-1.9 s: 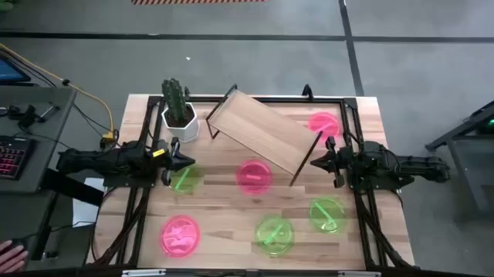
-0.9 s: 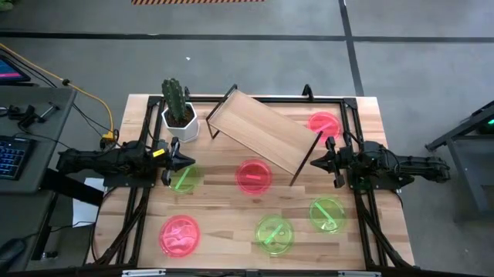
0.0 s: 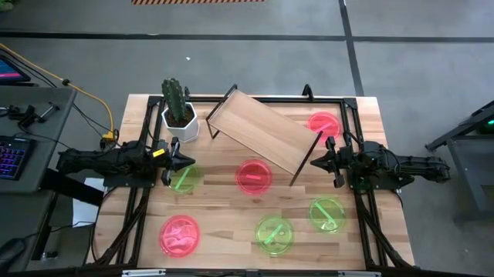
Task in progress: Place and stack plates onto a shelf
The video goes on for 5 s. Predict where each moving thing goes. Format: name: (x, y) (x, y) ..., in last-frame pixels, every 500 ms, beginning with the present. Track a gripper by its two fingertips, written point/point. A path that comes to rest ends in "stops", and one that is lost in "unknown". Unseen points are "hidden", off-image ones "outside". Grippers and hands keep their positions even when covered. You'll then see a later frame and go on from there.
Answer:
robot's right gripper: (311, 163)/(311, 163) (311, 163)/(311, 163) (311, 163)/(311, 163) (311, 163)/(311, 163) (311, 163)/(311, 163) (311, 163)/(311, 163) (311, 163)/(311, 163) (311, 163)/(311, 163) (311, 163)/(311, 163) (311, 163)/(311, 163) (351, 123)/(351, 123)

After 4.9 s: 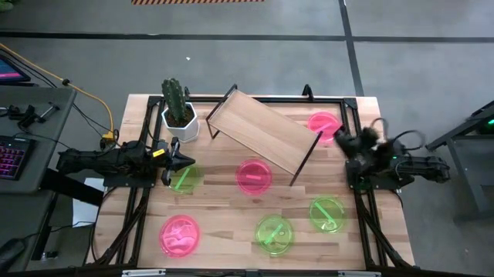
robot's right gripper: (338, 135)/(338, 135) (329, 105)/(329, 105) (331, 103)/(338, 106) (335, 129)/(343, 134) (329, 134)/(335, 141) (332, 137)/(335, 140) (334, 132)/(334, 132) (338, 120)/(338, 120) (337, 127)/(337, 127) (332, 126)/(337, 131) (329, 123)/(334, 129)

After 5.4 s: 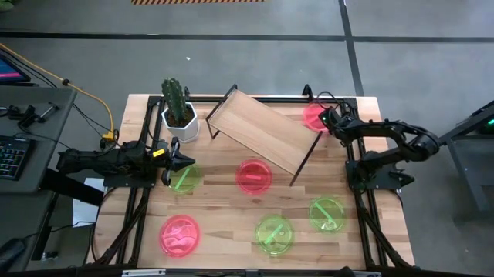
pink plastic plate: (318, 116) (316, 116) (320, 112) (318, 100) (308, 104) (297, 129) (297, 130) (296, 131) (291, 137) (288, 140) (288, 140)
robot's right gripper: (330, 125)/(330, 126) (333, 115)/(333, 115) (336, 111)/(336, 111) (339, 104)/(339, 104) (323, 91)/(323, 91) (312, 105)/(312, 105) (302, 108)/(302, 108) (309, 114)/(309, 114) (301, 123)/(301, 123) (305, 115)/(305, 115) (300, 106)/(300, 106)

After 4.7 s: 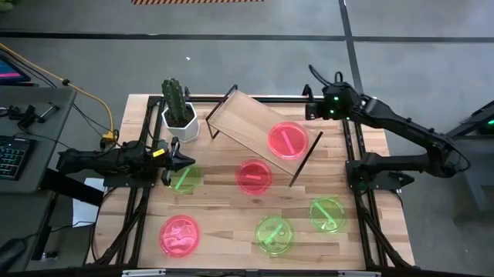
green plastic plate: (184, 178) (184, 178) (184, 178) (184, 178) (184, 178) (184, 178) (184, 178) (194, 176) (220, 148) (232, 134) (239, 126)
robot's left gripper: (195, 162)/(195, 162) (195, 162)/(195, 162) (190, 148)/(190, 148) (197, 147)/(197, 149) (197, 178)/(201, 183) (191, 186)/(198, 190) (191, 182)/(196, 186) (200, 188)/(200, 188) (213, 165)/(213, 165) (235, 125)/(235, 125) (238, 130)/(238, 130)
robot's right gripper: (307, 108)/(307, 108) (294, 110)/(294, 110) (291, 123)/(291, 123) (292, 121)/(292, 121) (294, 126)/(294, 126) (295, 128)/(295, 128) (295, 128)/(295, 128) (295, 128)/(295, 128) (295, 128)/(295, 128) (294, 123)/(294, 123) (293, 120)/(293, 120)

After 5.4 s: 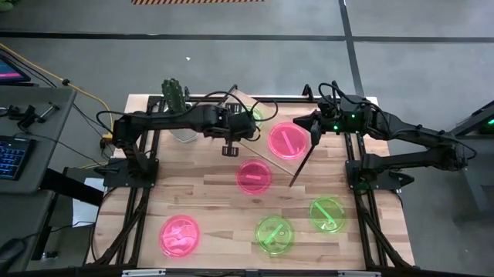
robot's left gripper: (239, 128)/(239, 130) (235, 126)/(236, 134) (251, 115)/(254, 122) (244, 117)/(245, 122) (231, 129)/(231, 134) (219, 162)/(215, 170) (229, 183)/(226, 192) (239, 183)/(241, 189) (226, 167)/(233, 170) (234, 170)/(240, 172) (237, 175)/(238, 175)
robot's right gripper: (293, 121)/(293, 121) (293, 121)/(293, 121) (302, 124)/(302, 124) (311, 121)/(311, 121) (294, 150)/(294, 150) (264, 194)/(264, 194) (280, 233)/(280, 233) (308, 236)/(308, 236) (315, 231)/(315, 231) (317, 226)/(317, 226) (316, 222)/(316, 222)

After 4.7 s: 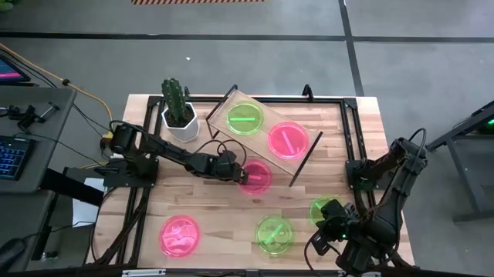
pink plastic plate: (253, 177) (245, 186) (248, 172) (279, 135) (291, 133) (289, 135) (288, 138) stops
robot's left gripper: (236, 173)/(241, 175) (232, 174)/(232, 174) (230, 162)/(230, 162) (272, 113)/(272, 113) (277, 121)/(277, 121) (274, 121)/(276, 123) (273, 124)/(279, 129) (273, 122)/(279, 128) (267, 134)/(268, 142) (229, 139)/(229, 146) (224, 136)/(224, 143)
robot's right gripper: (317, 224)/(317, 224) (316, 222)/(316, 222) (315, 221)/(315, 221) (310, 216)/(310, 216) (308, 214)/(308, 214) (308, 213)/(308, 213) (308, 213)/(308, 213) (308, 213)/(308, 213) (309, 207)/(309, 207) (311, 232)/(311, 232) (289, 238)/(291, 237)

